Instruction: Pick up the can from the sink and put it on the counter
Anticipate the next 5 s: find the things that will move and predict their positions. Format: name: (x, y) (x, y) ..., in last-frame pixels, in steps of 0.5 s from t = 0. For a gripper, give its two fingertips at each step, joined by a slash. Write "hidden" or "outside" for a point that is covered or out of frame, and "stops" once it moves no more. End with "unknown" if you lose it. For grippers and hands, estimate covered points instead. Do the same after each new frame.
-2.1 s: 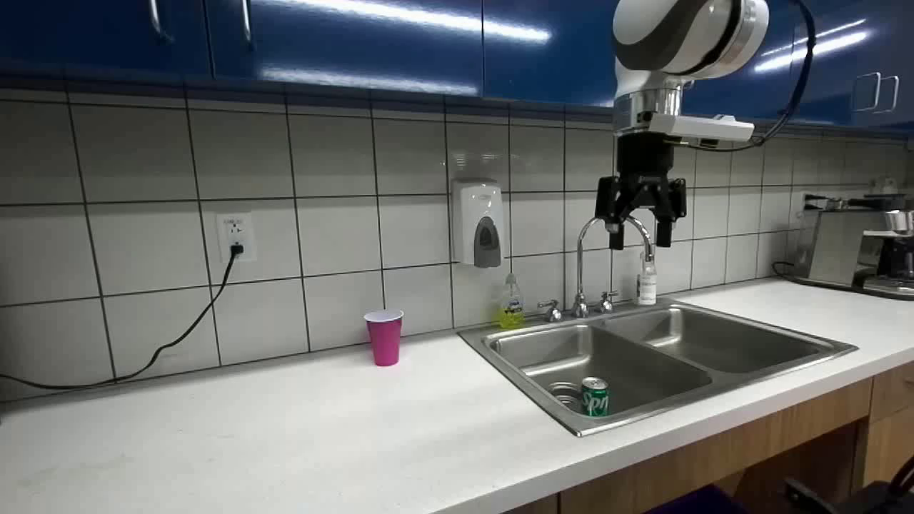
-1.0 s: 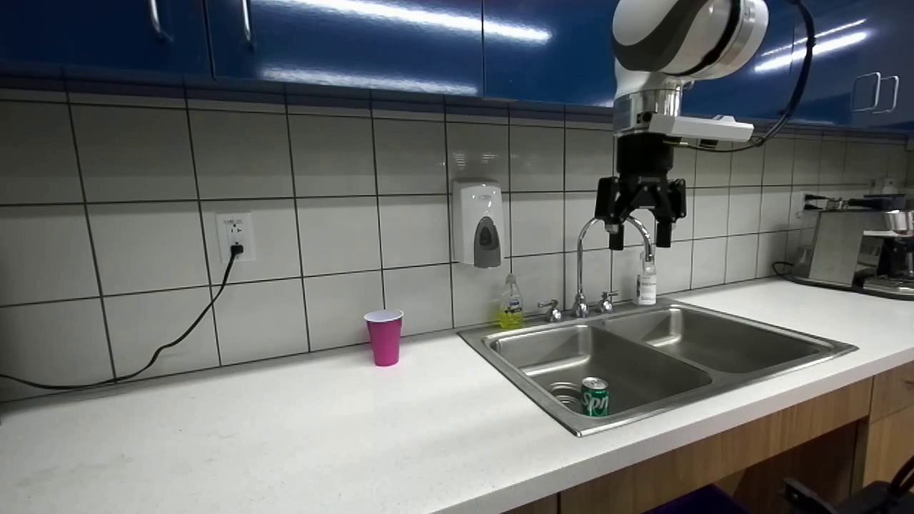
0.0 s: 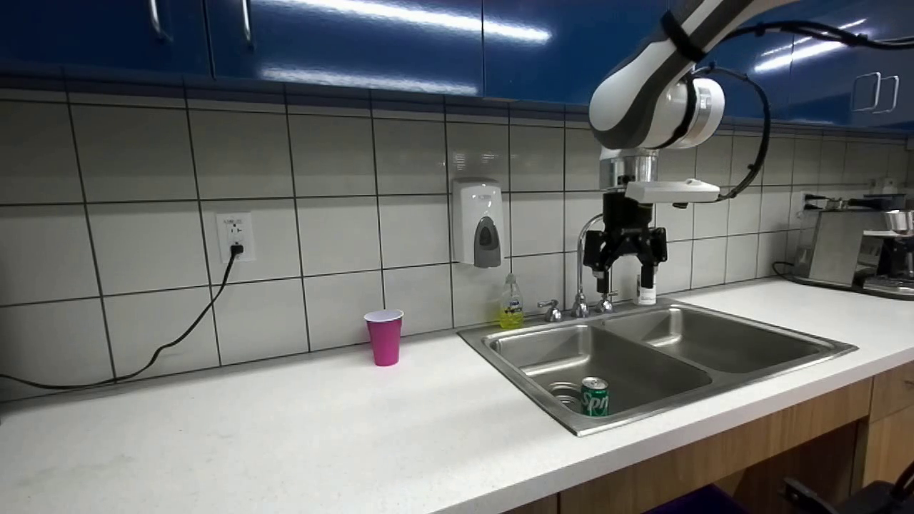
gripper: (644, 287)/(606, 293) (641, 316)/(605, 323) (633, 345)/(600, 353) (628, 364)/(597, 373) (619, 374)/(590, 383) (613, 383)/(584, 393) (612, 391)/(584, 401) (613, 394)/(584, 403) (609, 393)/(581, 403) stops

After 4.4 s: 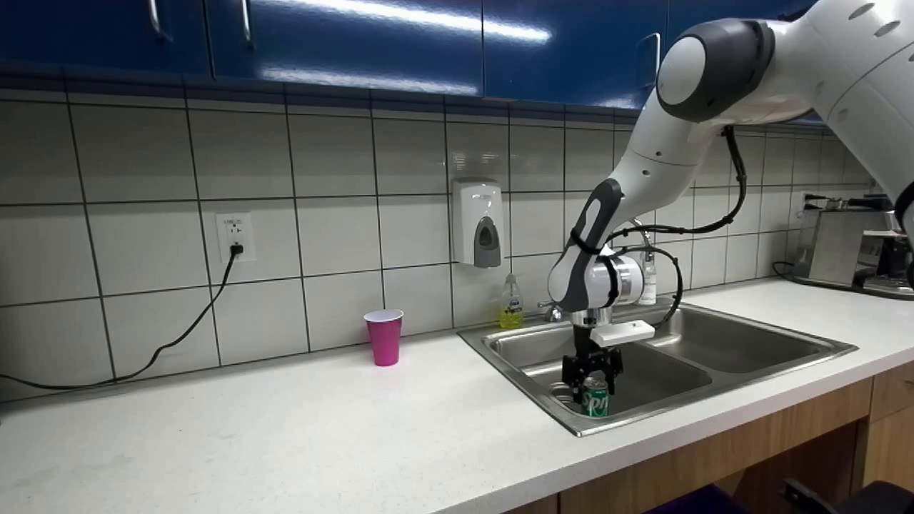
green Sprite can: (596, 404) (596, 404) (596, 404) (593, 390) (591, 364) (579, 349) (557, 352) (533, 355) (513, 360) (513, 377) (512, 384)
gripper: (608, 392)/(580, 402) (606, 397)/(583, 405) (604, 399)/(585, 405) (601, 384)/(582, 390) (601, 358)/(582, 363) (590, 343)/(571, 349) (568, 338)/(550, 344) (532, 346)/(516, 355) (520, 351)/(505, 361) (519, 367)/(505, 379) (518, 371)/(503, 383)

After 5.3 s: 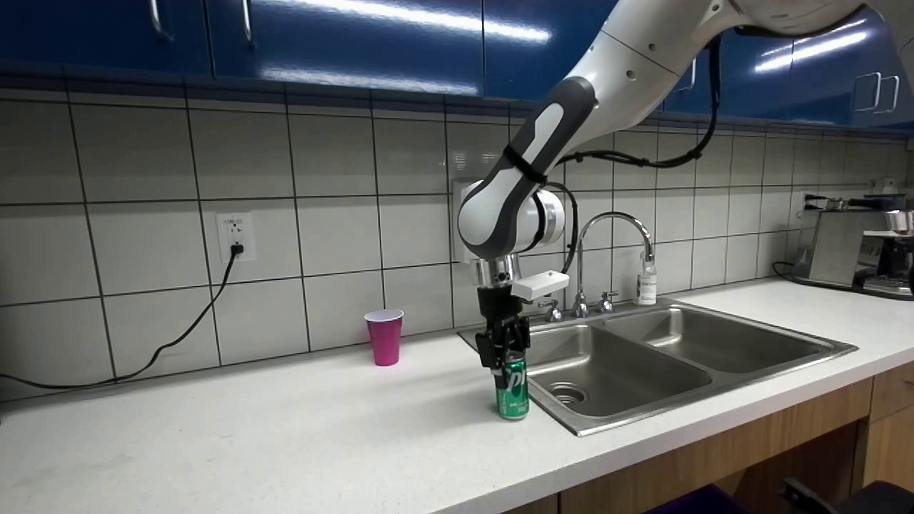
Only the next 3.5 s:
gripper: (518, 374)/(504, 386) (519, 373)/(503, 387) (521, 362)/(498, 380) (525, 344)/(502, 360) (536, 330)/(513, 346) (560, 316)/(534, 331) (593, 307)/(563, 321) (622, 302)/(588, 313)

